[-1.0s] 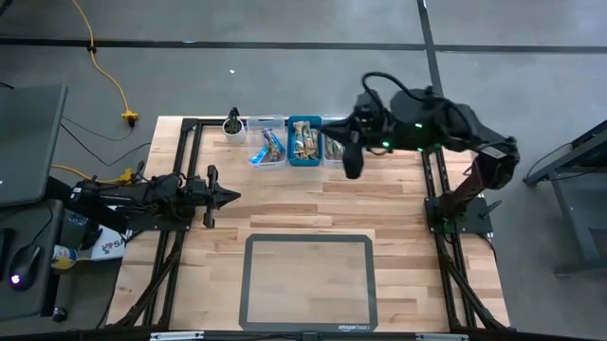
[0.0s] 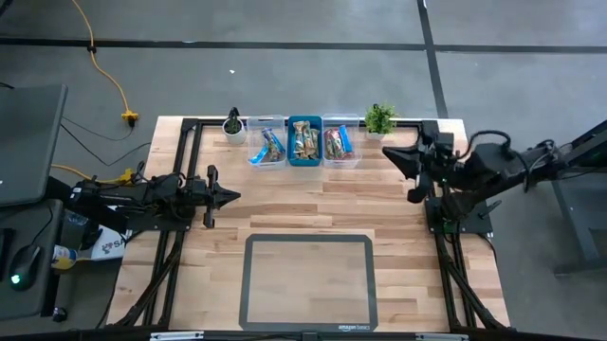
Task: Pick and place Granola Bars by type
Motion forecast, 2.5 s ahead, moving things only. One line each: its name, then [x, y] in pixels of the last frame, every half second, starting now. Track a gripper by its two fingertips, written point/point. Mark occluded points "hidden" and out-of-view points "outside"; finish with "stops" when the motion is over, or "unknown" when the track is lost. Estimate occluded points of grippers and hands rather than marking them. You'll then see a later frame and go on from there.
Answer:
right gripper: [382, 151]/[383, 148] [384, 162]/[385, 160] [386, 173]/[387, 171] [382, 178]/[382, 177] [377, 183]/[377, 182] [373, 189]/[373, 187]

